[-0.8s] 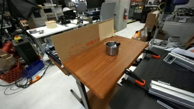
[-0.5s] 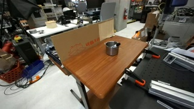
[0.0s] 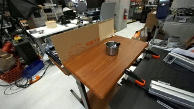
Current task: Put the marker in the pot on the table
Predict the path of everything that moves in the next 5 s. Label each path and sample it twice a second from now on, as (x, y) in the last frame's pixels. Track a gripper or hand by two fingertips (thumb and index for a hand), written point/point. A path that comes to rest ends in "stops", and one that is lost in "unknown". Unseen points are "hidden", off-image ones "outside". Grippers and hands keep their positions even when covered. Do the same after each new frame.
white marker with black cap: (114, 47) (114, 47) (114, 47) (114, 47) (114, 47) (114, 47) (114, 47) (114, 47) (114, 46) (113, 45) (111, 43)
human hand: outside (187, 1)/(184, 3) (181, 4)/(178, 7) (176, 8)/(172, 12) (174, 11)/(170, 15) (173, 12)/(169, 16) (173, 12)/(170, 15) (174, 11)/(171, 14) (176, 8)/(173, 11) (181, 3)/(177, 6) (183, 2)/(179, 5)
gripper: (163, 19)/(163, 17) (145, 25)/(140, 28) (133, 31)/(128, 37) (125, 34)/(120, 39) (121, 38)/(116, 43) (120, 41)/(114, 47) (118, 44)/(114, 47) (117, 45)/(116, 47) (117, 45)/(116, 47) (117, 42)/(116, 43) (117, 37)/(115, 38)

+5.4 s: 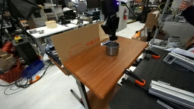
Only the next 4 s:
white marker with black cap: (109, 41) (103, 43) (97, 48) (93, 54) (91, 57) stops
human hand: (184, 1)/(180, 4) (178, 4)/(174, 9) (174, 9)/(169, 14) (171, 14)/(167, 18) (170, 17)/(166, 21) (169, 16)/(166, 21) (170, 15)/(166, 19) (176, 6)/(172, 11) (182, 1)/(178, 5)
gripper: (114, 39)/(112, 40) (107, 41)/(105, 43) (101, 47)/(99, 49) (96, 54)/(94, 55) (94, 57)/(92, 59) (98, 59)/(93, 63) (99, 56)/(90, 63) (98, 54)/(87, 61) (93, 44)/(82, 50)

